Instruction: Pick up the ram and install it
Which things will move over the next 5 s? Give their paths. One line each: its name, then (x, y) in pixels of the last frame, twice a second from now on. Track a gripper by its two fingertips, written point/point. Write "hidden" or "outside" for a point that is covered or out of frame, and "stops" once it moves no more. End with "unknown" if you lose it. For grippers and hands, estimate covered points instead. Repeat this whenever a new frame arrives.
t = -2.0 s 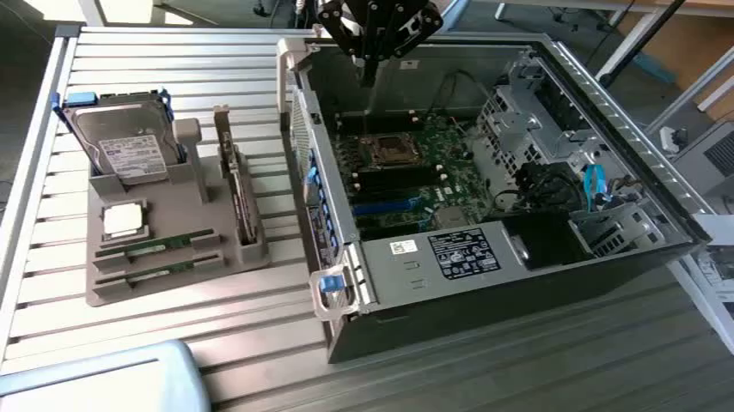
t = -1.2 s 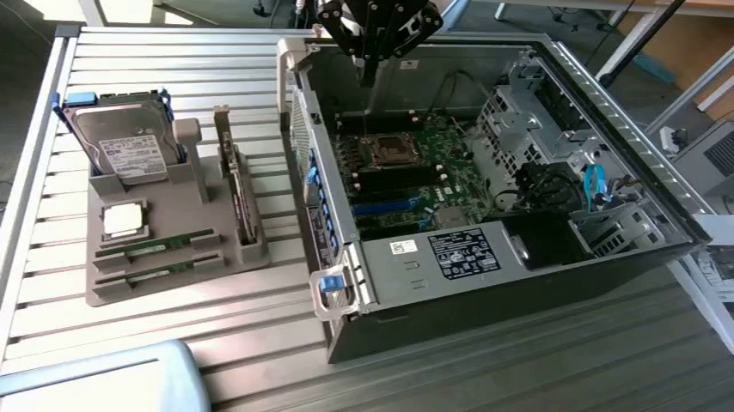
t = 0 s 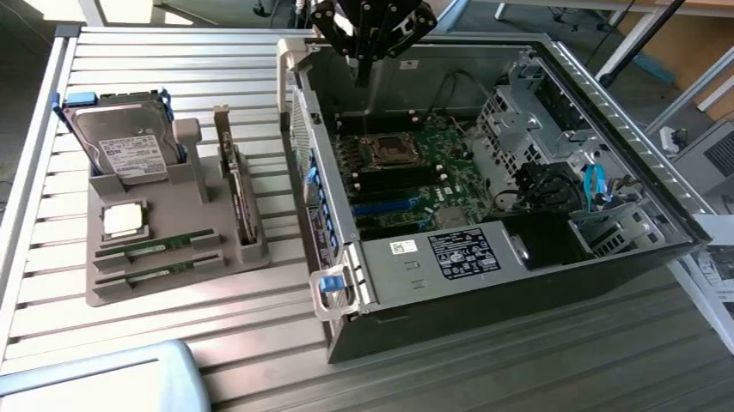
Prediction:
black robot gripper: (358, 86)/(365, 86) (347, 86)/(354, 86) (331, 86)/(338, 86) (312, 87)/(319, 87) (291, 88)/(298, 88) (270, 89)/(277, 89) (248, 90)/(256, 90) (225, 91)/(234, 91) (203, 92)/(212, 92) (189, 96)/(199, 96) (189, 106)/(199, 105)

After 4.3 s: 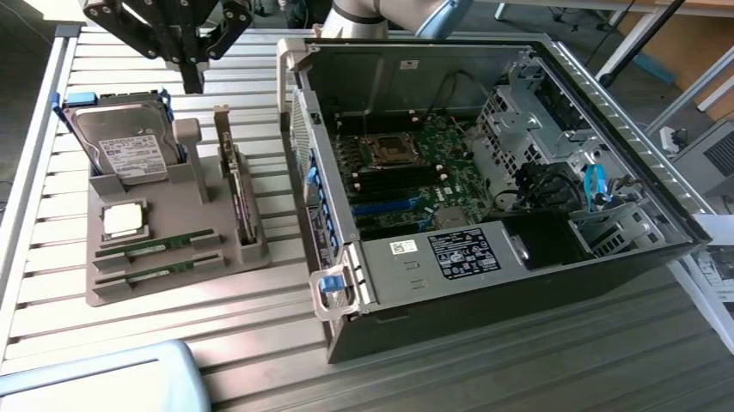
black robot gripper: (189, 93)/(198, 93) (189, 102)/(199, 102) (189, 111)/(199, 110) (189, 120)/(199, 119) (189, 129)/(200, 128) (190, 145)/(200, 144) (190, 161)/(201, 160) (190, 167)/(201, 166) (188, 171)/(198, 170) (182, 171)/(193, 170) (174, 172)/(184, 171)

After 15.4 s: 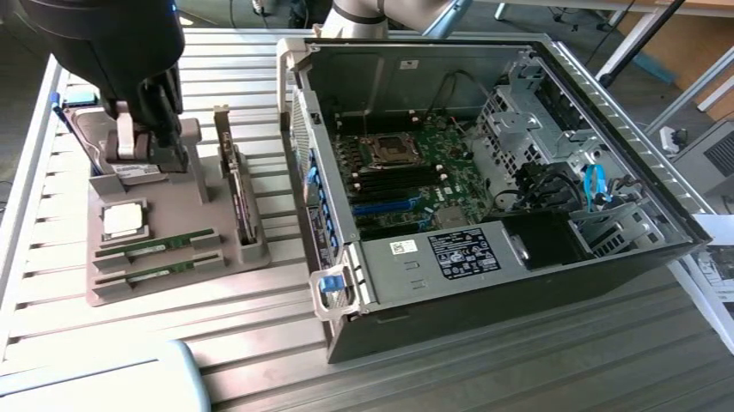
black robot gripper: (173, 173)/(174, 166) (173, 173)/(173, 166) (173, 176)/(173, 170) (172, 182)/(172, 176) (161, 187)/(161, 181) (150, 192)/(150, 186) (140, 197)/(140, 191) (134, 203)/(134, 198) (127, 210)/(128, 204) (119, 216)/(120, 211) (116, 221)/(118, 216)

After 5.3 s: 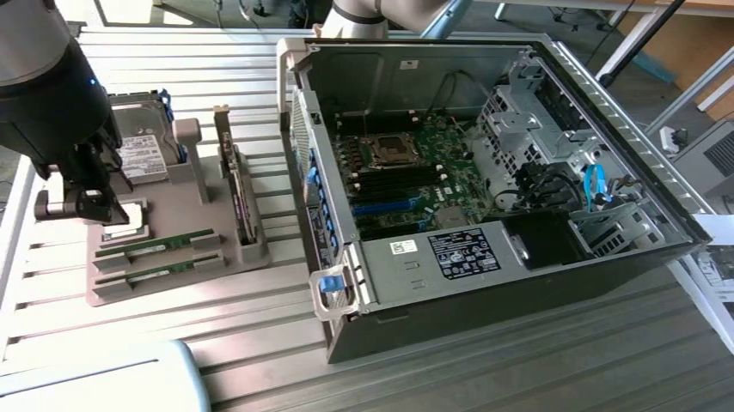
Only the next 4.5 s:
black robot gripper: (115, 224)/(116, 219) (120, 229)/(121, 224) (125, 234)/(126, 228) (128, 238)/(129, 232) (131, 242)/(131, 236) (133, 252)/(133, 246) (135, 263)/(135, 257) (140, 271)/(140, 265) (146, 274)/(146, 268) (151, 277)/(151, 271)

